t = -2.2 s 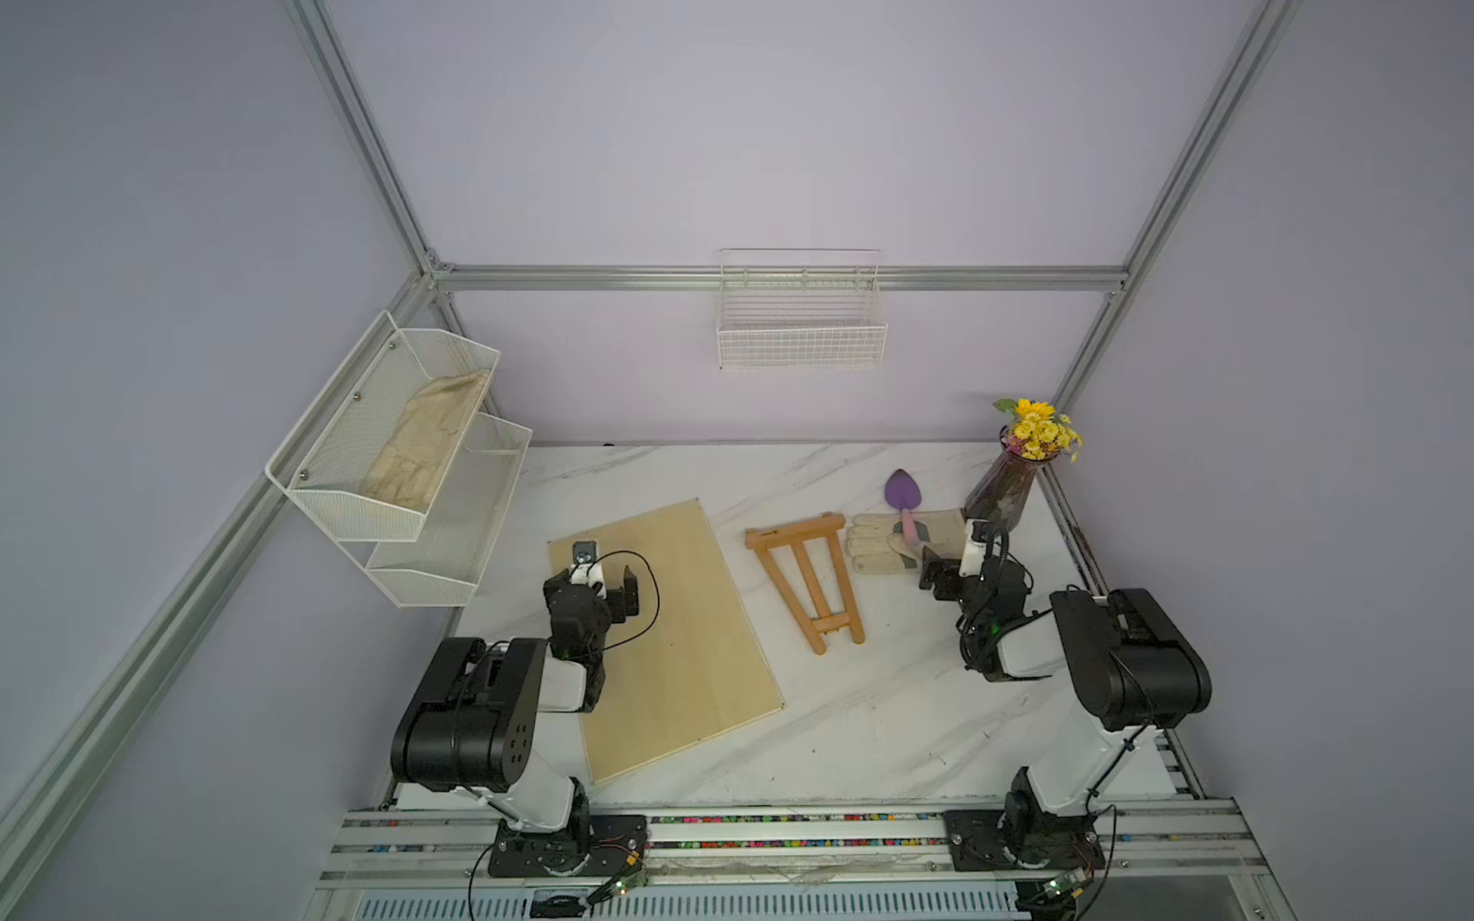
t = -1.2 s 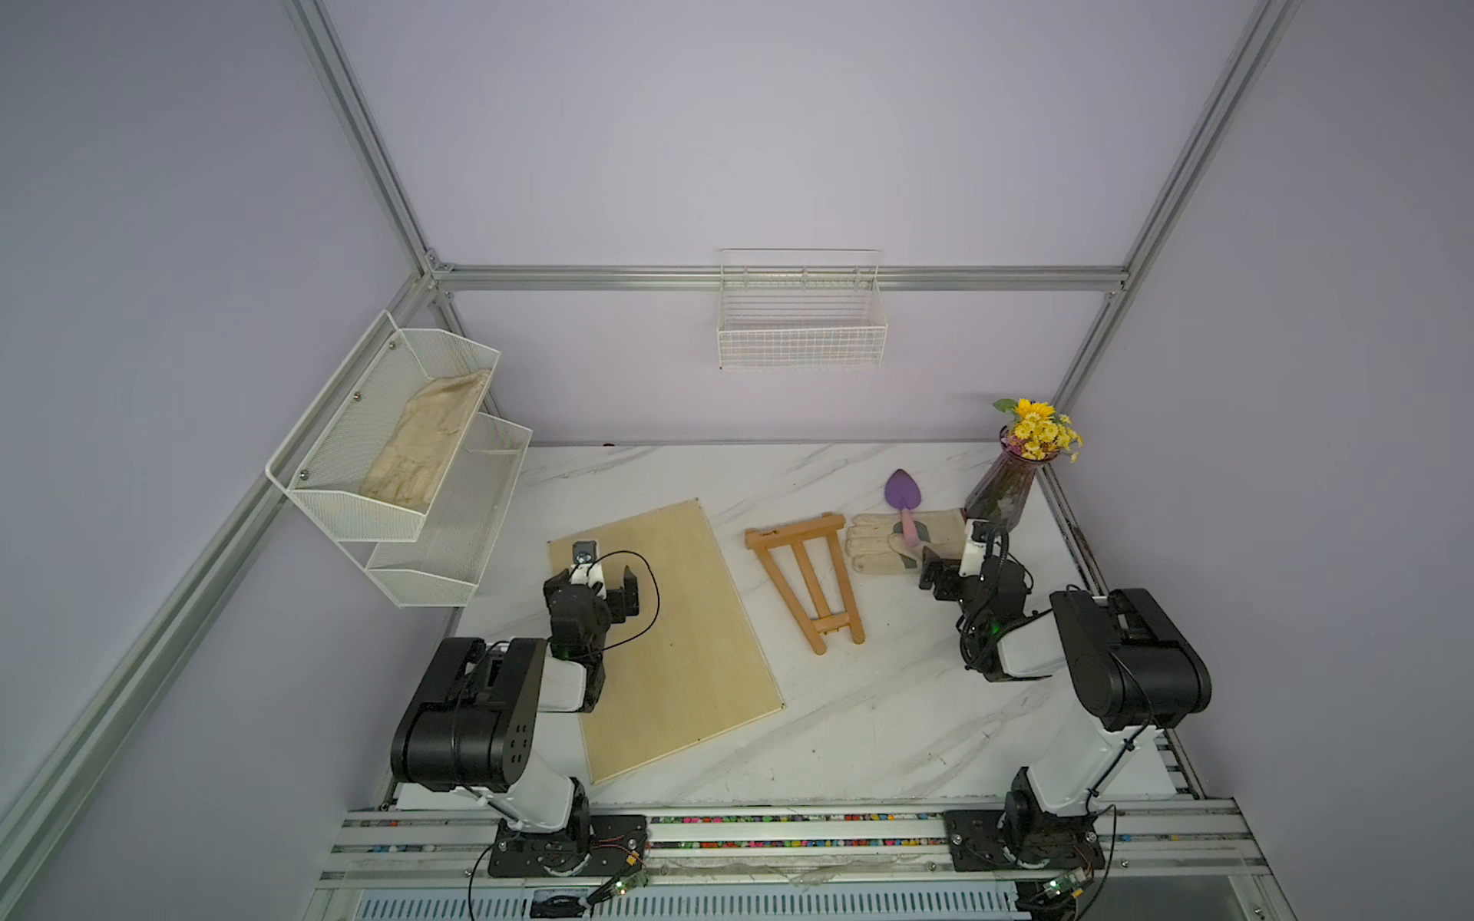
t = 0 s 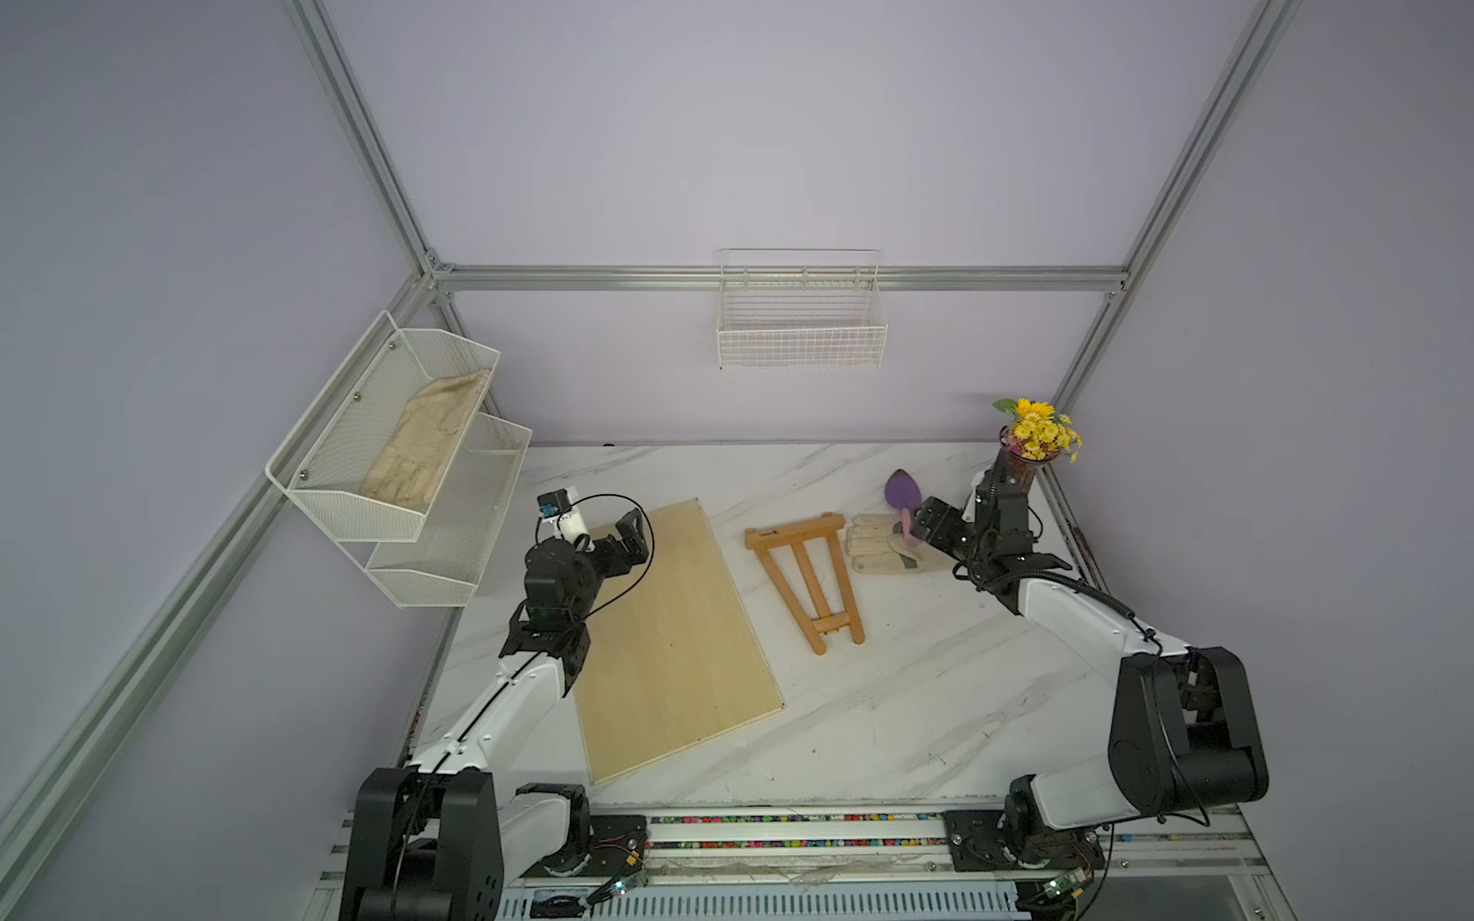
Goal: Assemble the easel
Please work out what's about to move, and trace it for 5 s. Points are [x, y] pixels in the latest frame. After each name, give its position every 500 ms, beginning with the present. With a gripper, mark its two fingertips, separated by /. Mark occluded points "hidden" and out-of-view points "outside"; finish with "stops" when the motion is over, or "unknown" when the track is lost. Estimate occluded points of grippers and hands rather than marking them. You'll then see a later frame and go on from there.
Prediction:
wooden easel frame: [806, 573] [806, 573] [806, 573] [806, 573] [806, 573] [806, 573] [811, 567] [815, 559] [814, 542] [811, 510] [806, 479]
robot's left gripper: [586, 524]/[639, 512] [689, 529]/[740, 541] [739, 504]/[780, 530] [759, 512]/[793, 541] [765, 522]/[790, 545] [767, 528]/[786, 546] [772, 534]/[783, 545] [771, 536]/[778, 543] [765, 533]/[773, 539] [760, 528]/[770, 528] [771, 525]/[778, 520]
robot's right gripper: [913, 509]/[956, 533] [823, 579]/[872, 590] [815, 598]/[866, 607] [814, 596]/[864, 603] [817, 591]/[867, 598] [820, 591]/[870, 598] [822, 591]/[873, 599] [826, 587]/[876, 596] [834, 568]/[883, 578] [854, 541]/[905, 551] [849, 560]/[899, 565]

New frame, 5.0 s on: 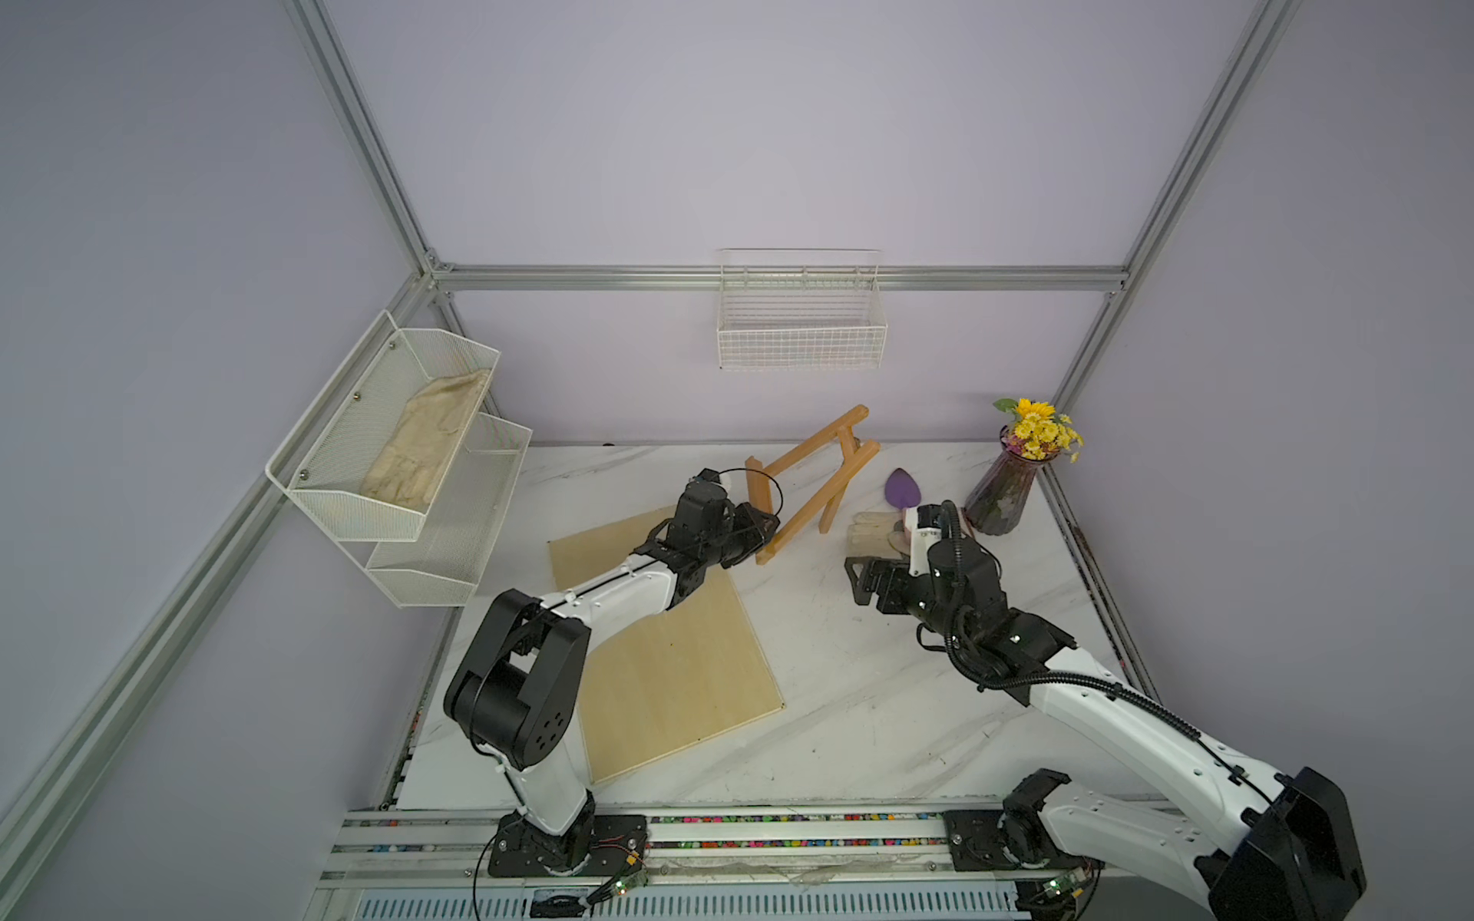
robot's right gripper: [849, 560]/[899, 565] [817, 543]/[860, 541] [838, 496]/[884, 503] [853, 473]/[897, 485] [863, 473]/[906, 485] [883, 480]/[925, 495] [895, 474]/[932, 495] [844, 441]/[878, 459] [839, 440]/[869, 452] [845, 443]/[856, 447] [843, 446]/[852, 448]

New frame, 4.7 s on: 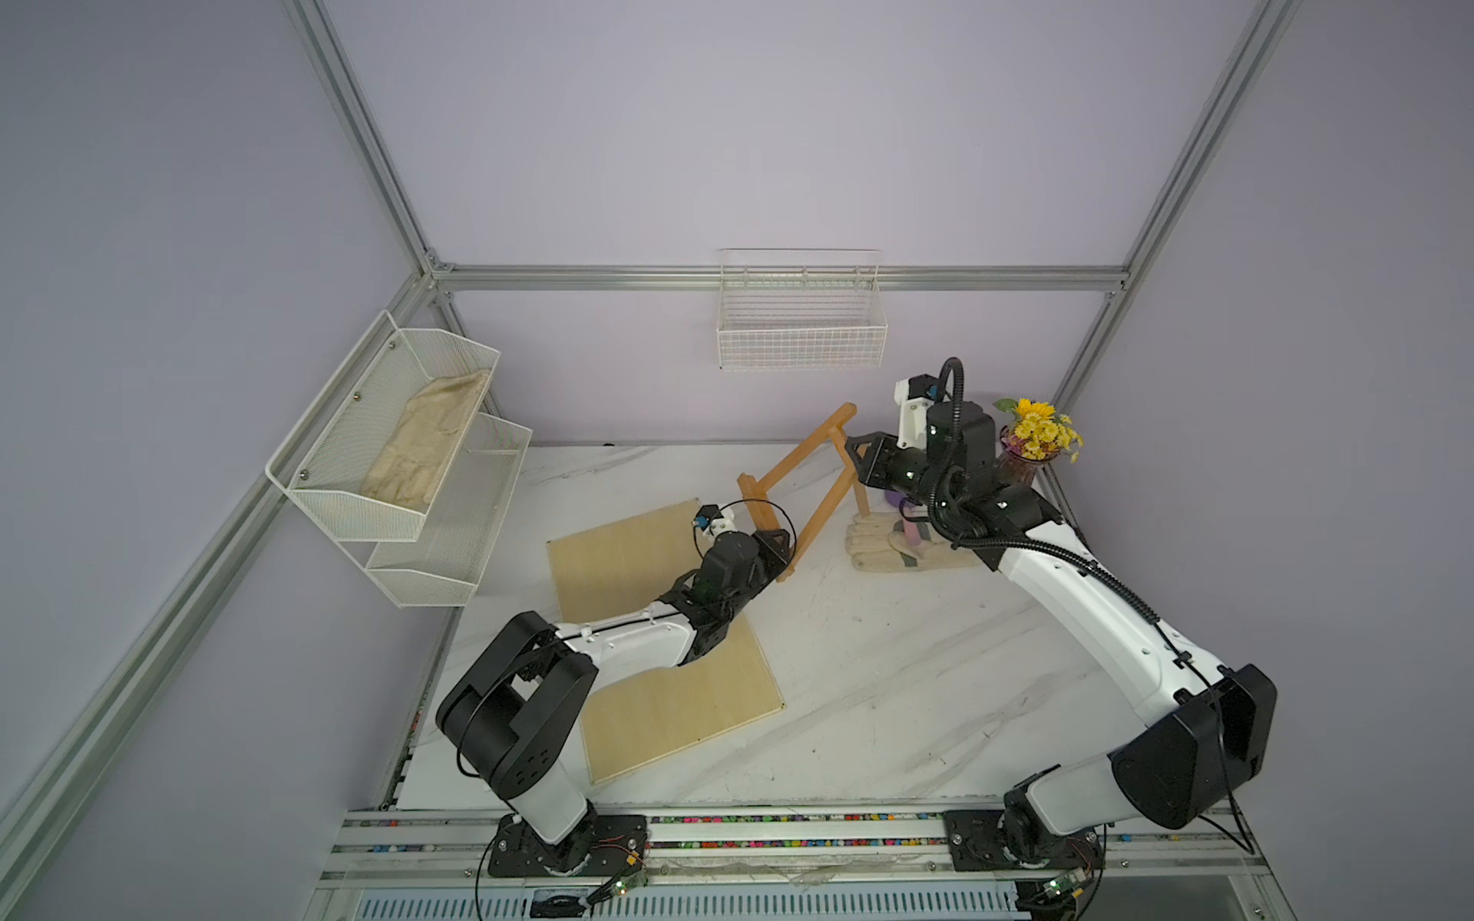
wooden easel frame: [801, 488] [795, 500] [786, 510] [783, 515] [787, 521] stops
robot's left gripper: [781, 540]/[788, 533] [766, 556]/[790, 534] [725, 563]/[770, 538] [710, 570]/[761, 551] [708, 571]/[759, 553] [704, 570]/[756, 551] [698, 570]/[751, 553] [662, 586]/[718, 565] [614, 619]/[669, 587] [594, 659]/[645, 620] [586, 680]/[634, 637]
robot's right gripper: [846, 444]/[855, 446] [837, 452]/[845, 455] [823, 467]/[830, 468] [810, 465]/[817, 465] [817, 475]/[825, 474] [823, 478]/[831, 477] [822, 485]/[855, 480] [829, 473]/[876, 474] [790, 565]/[837, 563] [752, 620]/[800, 618] [743, 638]/[790, 642]

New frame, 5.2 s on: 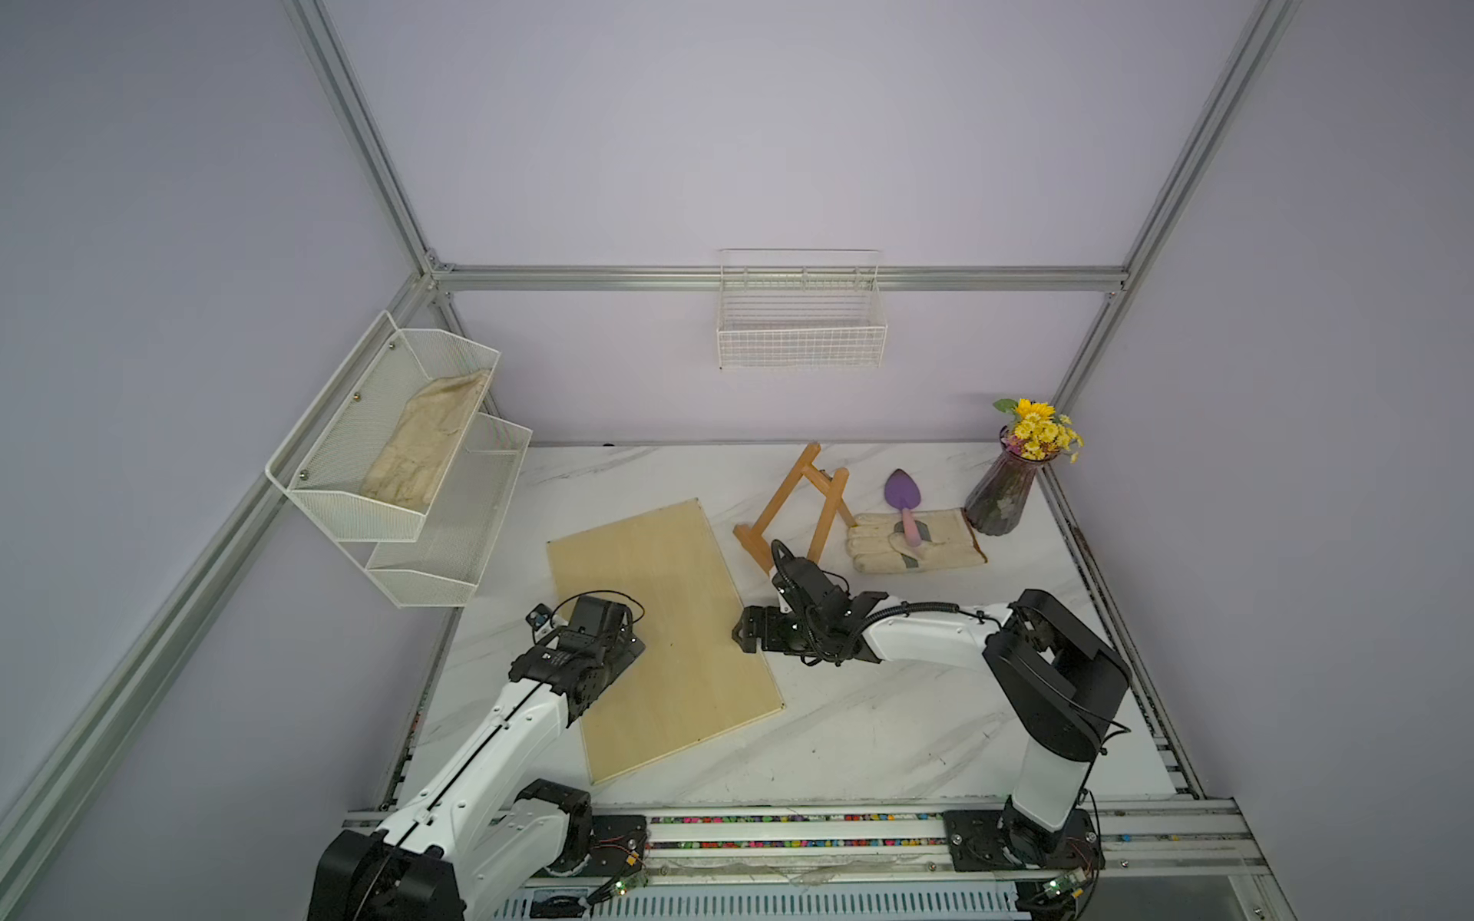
light plywood board: [654, 629] [654, 629] [655, 628] [672, 611] [686, 605] [692, 604] [695, 602] [699, 599] [699, 590] [688, 576] [686, 579]
robot's left gripper: [576, 688]/[622, 642] [566, 710]/[609, 660] [581, 716]/[622, 666] [605, 694]/[643, 648] [626, 684]/[658, 641] [630, 683]/[661, 643] [636, 685]/[665, 647] [641, 679]/[665, 640] [653, 673]/[674, 633] [679, 630]/[695, 599] [677, 634]/[695, 605]
robot's right gripper: [734, 635]/[781, 640] [717, 627]/[763, 632] [708, 630]/[754, 635] [720, 614]/[766, 621] [733, 604]/[781, 611] [736, 603]/[783, 610] [740, 601]/[787, 608] [744, 597]/[791, 605] [752, 590]/[798, 603] [725, 601]/[767, 618] [726, 612]/[770, 626]

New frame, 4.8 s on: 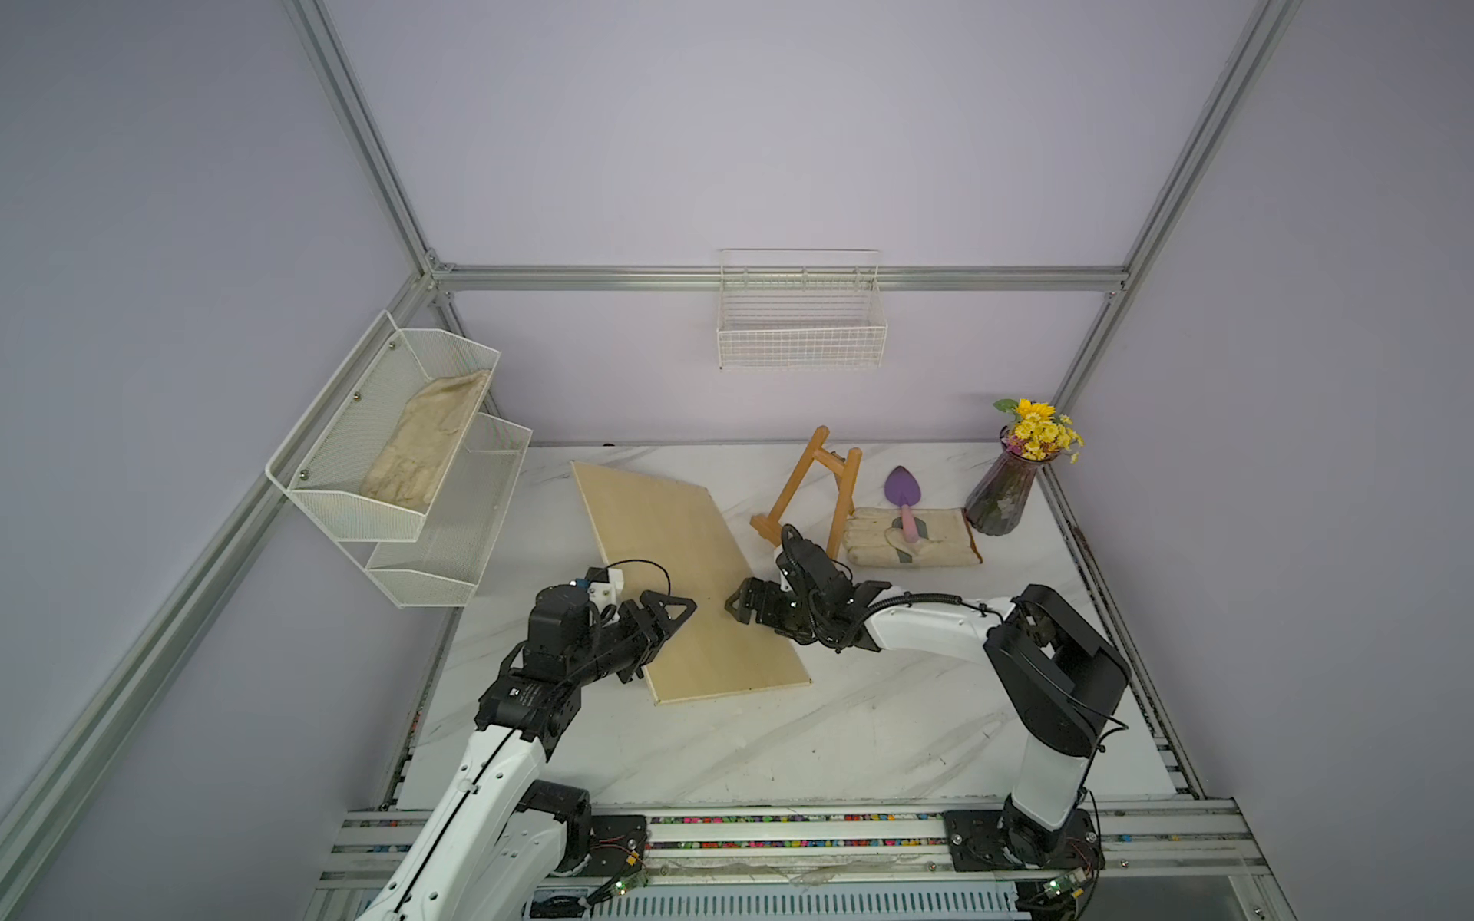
robot's left gripper: [677, 633]/[695, 604] [677, 636]/[694, 608] [677, 641]/[695, 613] [671, 647]/[689, 621] [666, 660]/[689, 631] [659, 667]/[685, 637] [652, 672]/[675, 644] [656, 664]/[668, 650] [668, 639]/[671, 635] [681, 614]/[684, 611] [686, 609]/[689, 606]
robot's right gripper: [725, 608]/[768, 623] [724, 624]/[769, 631] [718, 639]/[762, 634] [722, 631]/[767, 630] [728, 628]/[774, 628] [731, 621]/[776, 624] [731, 619]/[776, 623] [734, 619]/[780, 621] [721, 641]/[767, 621] [703, 669]/[748, 621] [692, 698]/[734, 637]

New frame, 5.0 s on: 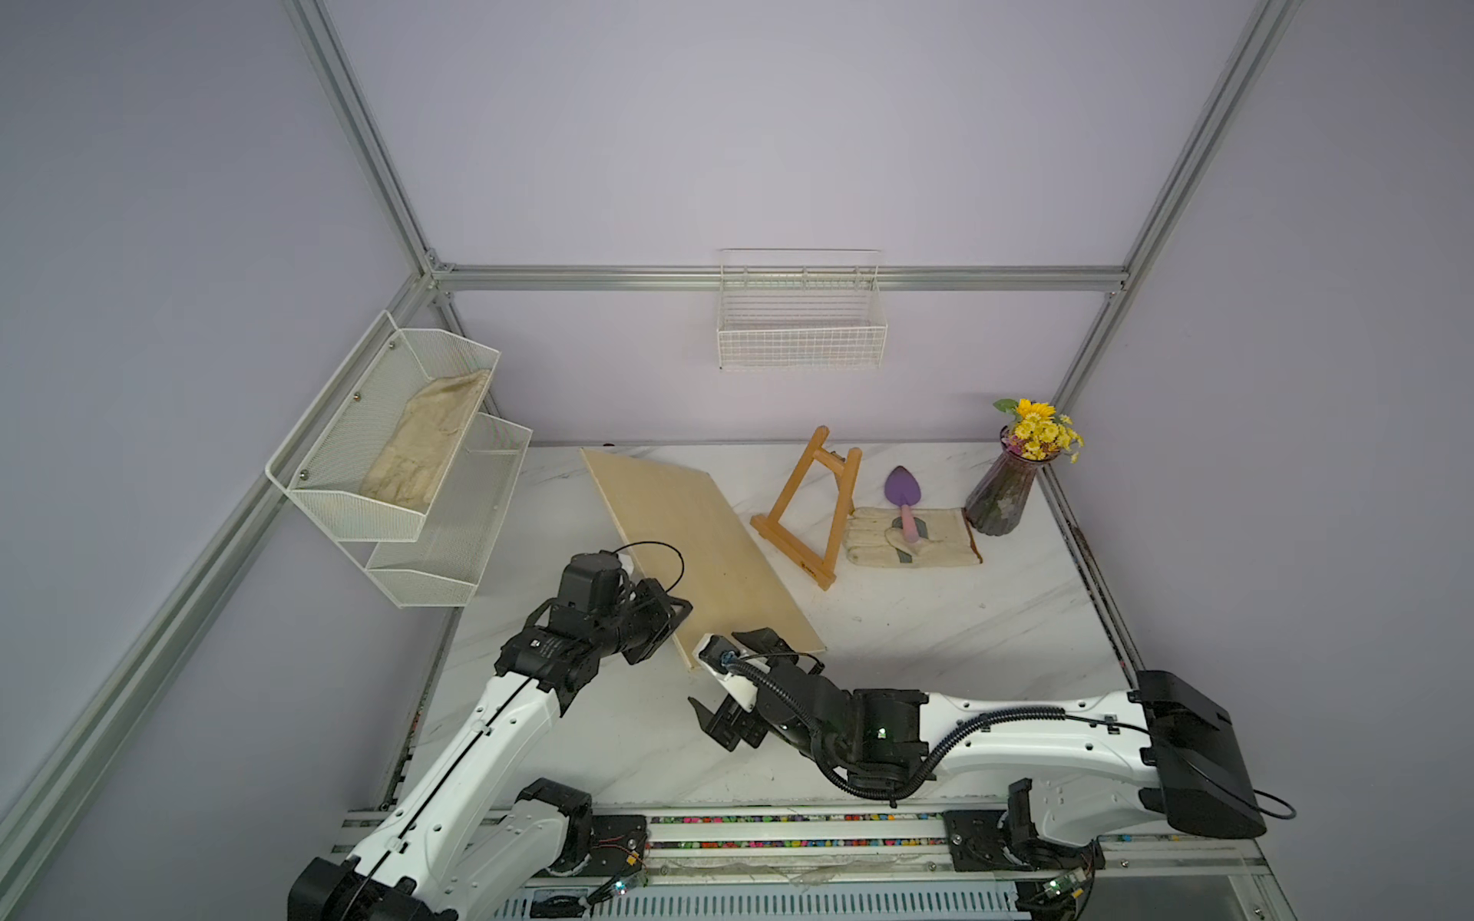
robot's left gripper: [686, 609]/[689, 606] [689, 607]/[691, 603] [690, 607]/[693, 604] [690, 606]/[693, 602] [690, 602]/[697, 593] [680, 592]/[709, 558] [652, 555]/[695, 521] [608, 495]/[659, 466] [587, 464]/[639, 439] [598, 459]/[647, 438] [603, 461]/[650, 439]
robot's right gripper: [692, 698]/[734, 637] [681, 677]/[716, 629] [683, 662]/[710, 629] [693, 640]/[706, 626] [700, 633]/[708, 624] [707, 617]/[715, 608] [719, 586]/[726, 580] [747, 592]/[754, 586] [762, 601]/[769, 595] [764, 602]/[770, 597] [762, 615]/[771, 606]

